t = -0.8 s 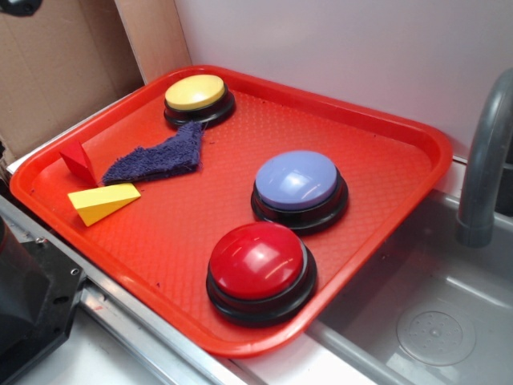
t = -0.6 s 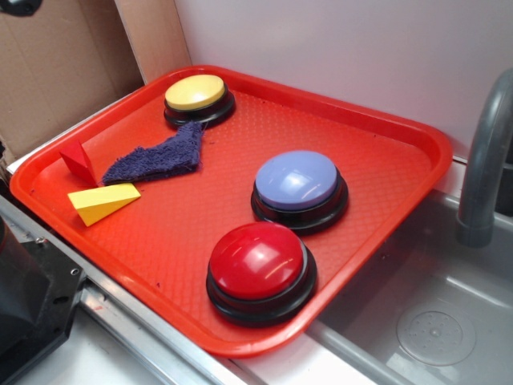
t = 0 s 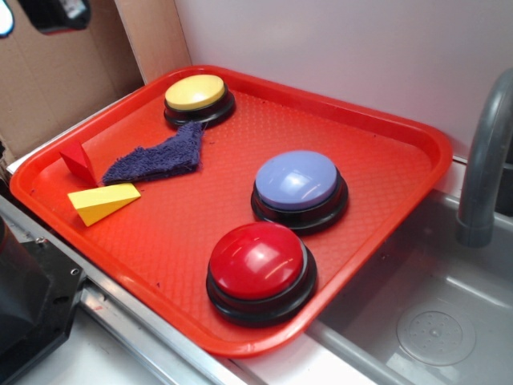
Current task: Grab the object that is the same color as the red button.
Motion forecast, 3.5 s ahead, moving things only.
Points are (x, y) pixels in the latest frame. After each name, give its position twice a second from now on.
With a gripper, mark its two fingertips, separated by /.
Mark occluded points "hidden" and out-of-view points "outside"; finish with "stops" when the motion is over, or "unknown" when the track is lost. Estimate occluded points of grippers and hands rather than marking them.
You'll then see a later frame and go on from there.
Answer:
red wedge block: (79, 164) (79, 164) (79, 164) (79, 164) (85, 163) (85, 147) (98, 124) (112, 105)
robot's right gripper: (6, 35)/(67, 28) (43, 95)/(109, 72) (62, 143)/(117, 116) (64, 180)/(115, 156) (76, 179)/(110, 162) (76, 167)/(100, 156) (109, 111)/(137, 108) (128, 121)/(151, 128)

